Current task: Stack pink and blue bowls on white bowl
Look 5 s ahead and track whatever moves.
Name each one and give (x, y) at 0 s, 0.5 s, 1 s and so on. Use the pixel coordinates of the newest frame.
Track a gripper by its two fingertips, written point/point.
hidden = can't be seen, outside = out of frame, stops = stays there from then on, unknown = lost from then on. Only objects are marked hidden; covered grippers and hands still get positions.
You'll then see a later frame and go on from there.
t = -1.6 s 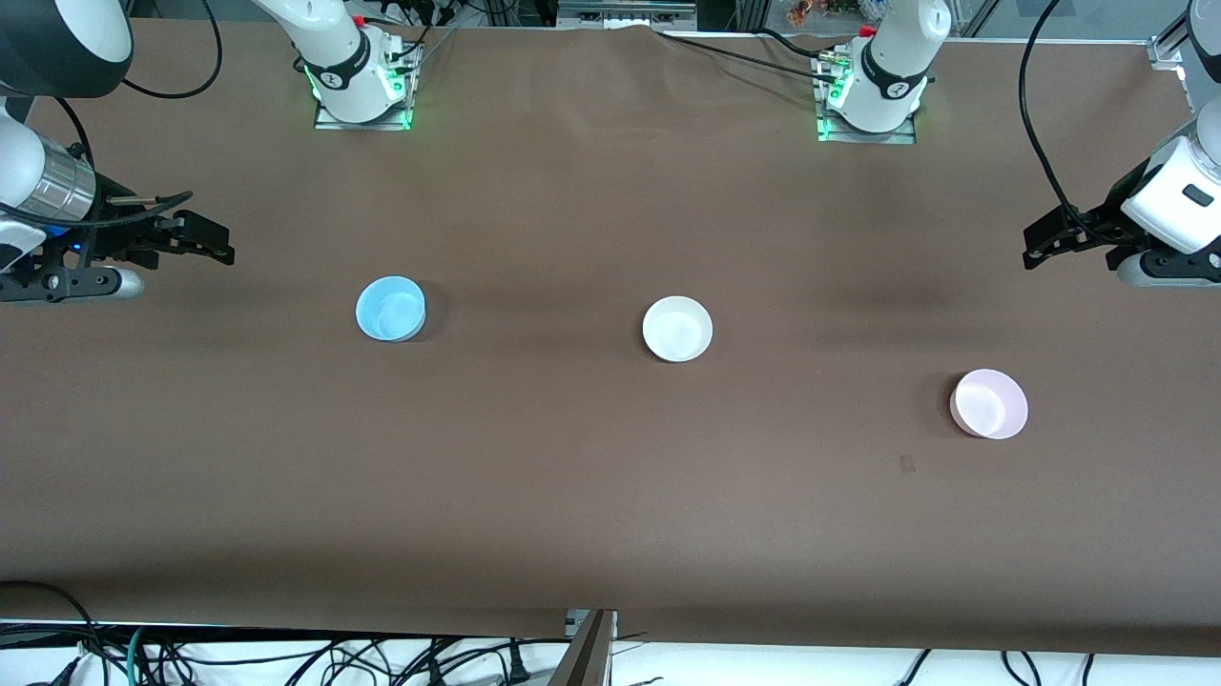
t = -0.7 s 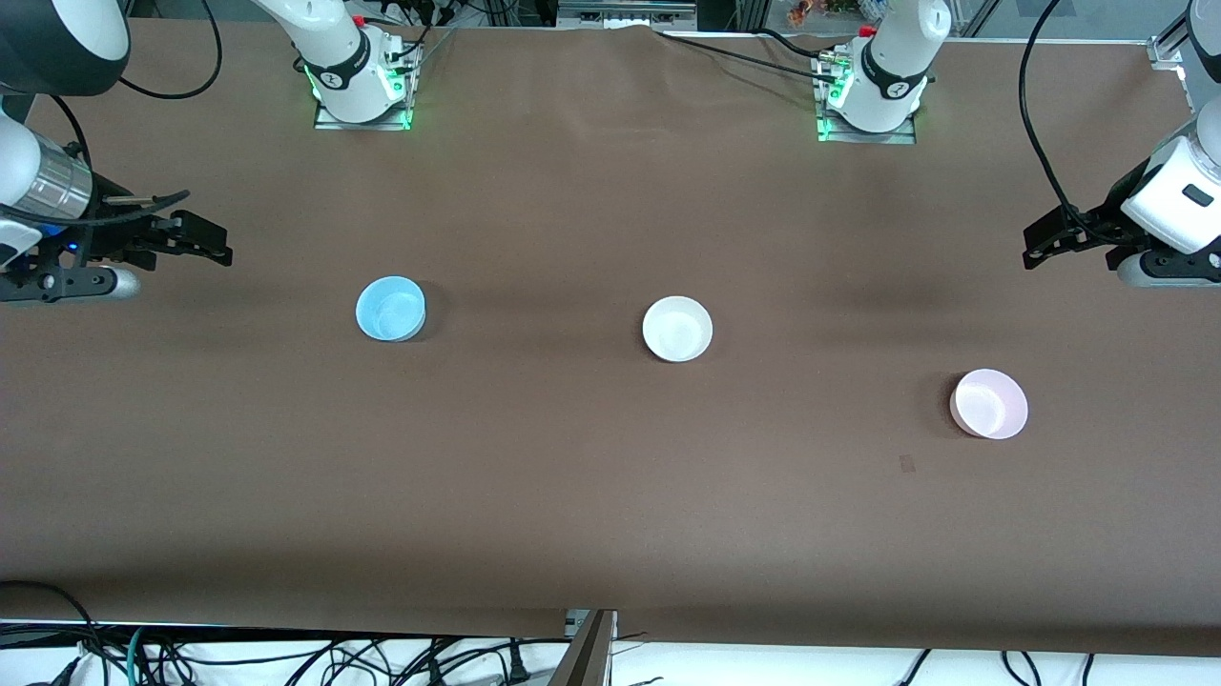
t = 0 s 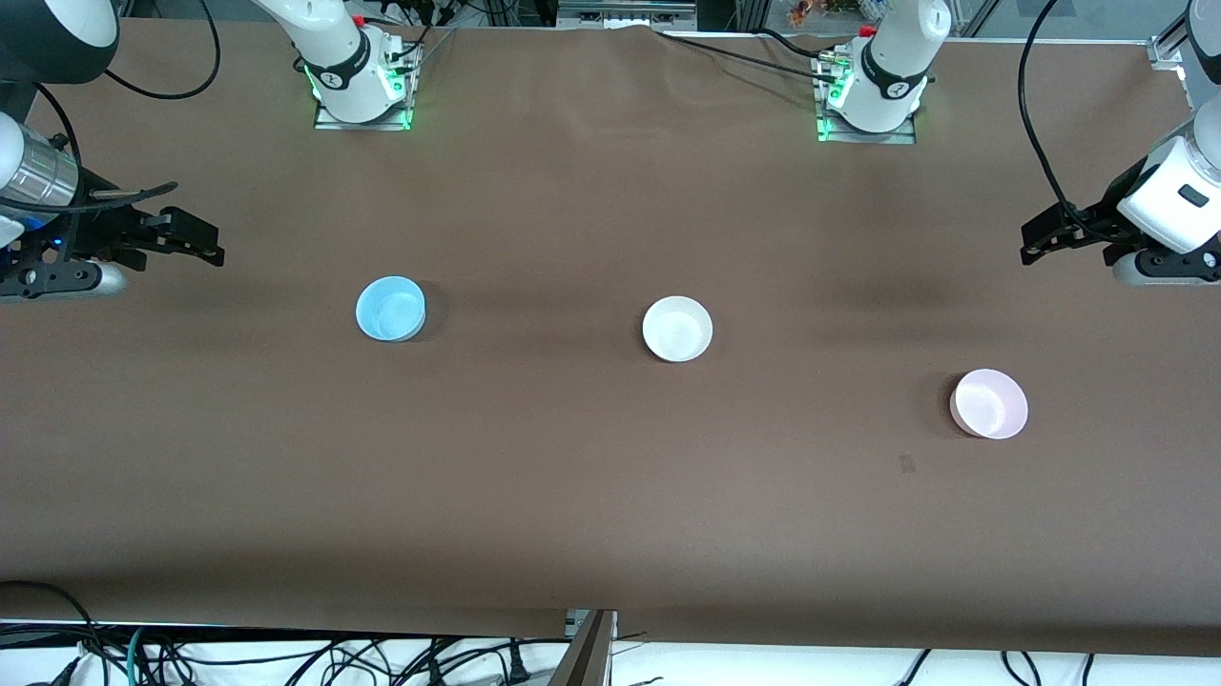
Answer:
pink bowl: (988, 404) (988, 404) (988, 404) (988, 404) (988, 404) (988, 404) (988, 403) (986, 398) (962, 389) (837, 365) (726, 334)
robot's left gripper: (1025, 257)/(1102, 257) (1024, 261)/(1100, 261) (1028, 295)/(1103, 294) (1054, 369)/(1122, 372) (1027, 392)/(1083, 400) (1015, 405)/(1062, 414) (1010, 407)/(1026, 409) (1017, 414)/(1018, 414) (998, 398)/(999, 398) (865, 370)/(867, 371) (745, 336)/(747, 336)
robot's right gripper: (148, 264)/(219, 260) (148, 264)/(219, 260) (148, 264)/(219, 260) (148, 264)/(219, 260) (153, 266)/(223, 262) (159, 272)/(227, 268) (151, 262)/(221, 258) (160, 255)/(228, 246) (199, 263)/(263, 252) (255, 294)/(311, 285) (314, 307)/(364, 299)

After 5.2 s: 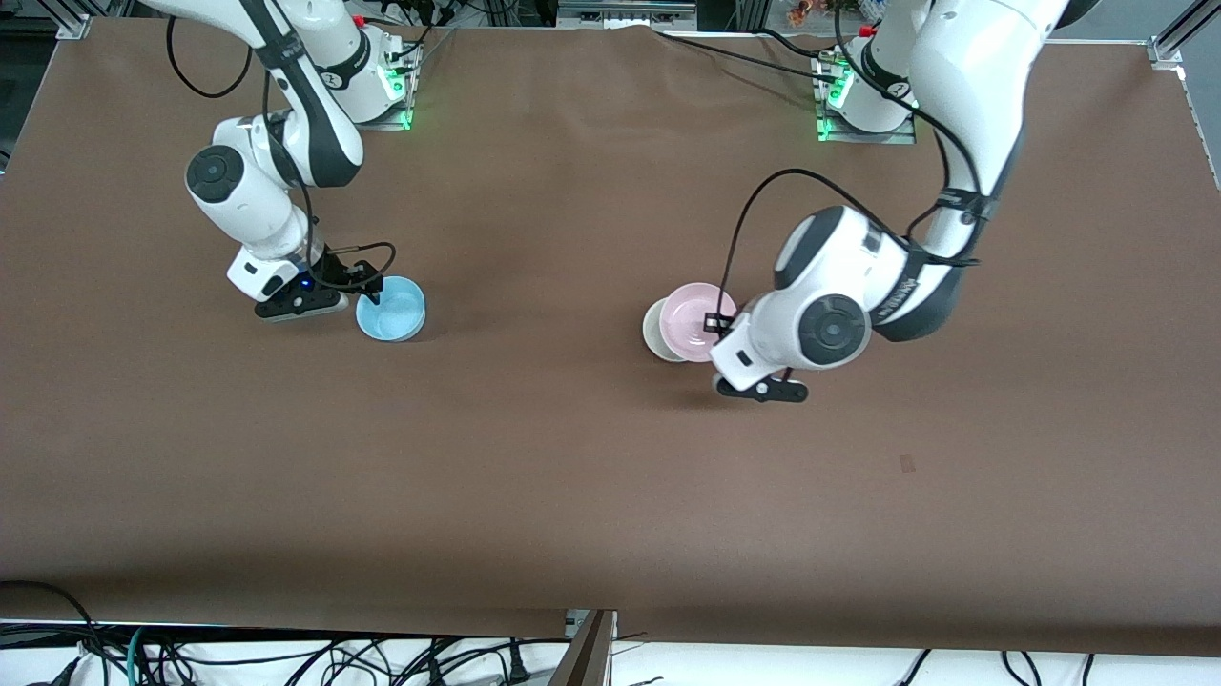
blue bowl: (391, 309) (391, 309) (391, 309) (391, 316) (387, 324) (473, 328) (585, 325) (632, 314) (674, 307) (681, 325) (680, 325)
robot's left gripper: (729, 325)/(730, 325) (705, 333)/(706, 333) (705, 327)/(707, 327) (702, 328)/(709, 329) (693, 322)/(736, 328) (788, 319)/(850, 319) (919, 329)/(991, 320) (999, 278)/(1081, 277) (1028, 283)/(1108, 284) (1014, 263)/(1088, 266) (1006, 260)/(1080, 264)
robot's right gripper: (325, 310)/(374, 301) (335, 316)/(382, 308) (355, 316)/(370, 313) (359, 323)/(360, 322) (351, 328)/(353, 328) (442, 326)/(444, 326) (557, 317)/(558, 318) (617, 284)/(618, 285) (644, 299)/(645, 299) (652, 315)/(653, 315) (656, 318)/(657, 318)

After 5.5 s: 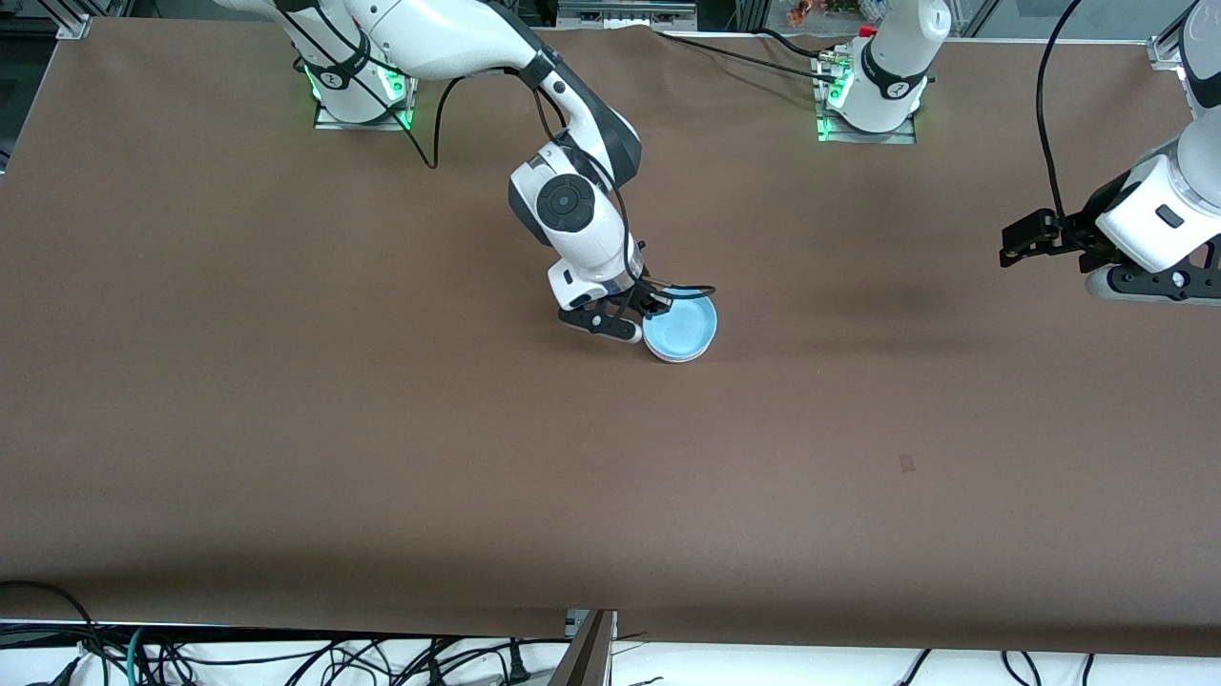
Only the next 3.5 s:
robot's right gripper: (649, 314)/(650, 315) (646, 312)/(647, 312) (652, 315)/(653, 316) (632, 321)/(664, 330) (560, 322)/(613, 339) (371, 285)/(435, 300) (265, 268)/(328, 286) (186, 256)/(249, 269)

